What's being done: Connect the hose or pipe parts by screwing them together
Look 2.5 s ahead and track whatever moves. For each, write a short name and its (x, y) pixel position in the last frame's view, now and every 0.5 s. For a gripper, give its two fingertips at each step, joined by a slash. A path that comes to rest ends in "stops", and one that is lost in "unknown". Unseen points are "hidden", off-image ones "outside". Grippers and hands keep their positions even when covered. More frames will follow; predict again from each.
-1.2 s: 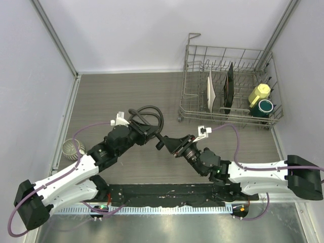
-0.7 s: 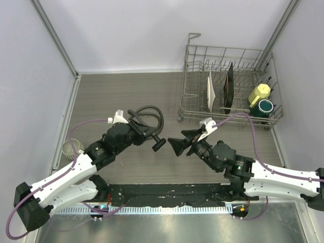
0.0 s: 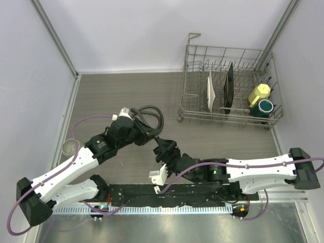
dark flexible hose: (147, 121) (149, 120) (149, 121) (152, 126) stops
black T-shaped fitting: (160, 144) (159, 142) (168, 144) (175, 156) (178, 165) (178, 165)
robot's left gripper: (157, 134)/(158, 132) (154, 129)/(155, 127) (156, 126)/(156, 124) (152, 132)/(158, 124) (140, 137)/(153, 130) (127, 132)/(139, 134)
robot's right gripper: (160, 152)/(158, 140) (157, 145)/(159, 141) (166, 138)/(170, 134) (173, 132)/(173, 132) (184, 138)/(199, 136) (195, 137)/(213, 139)

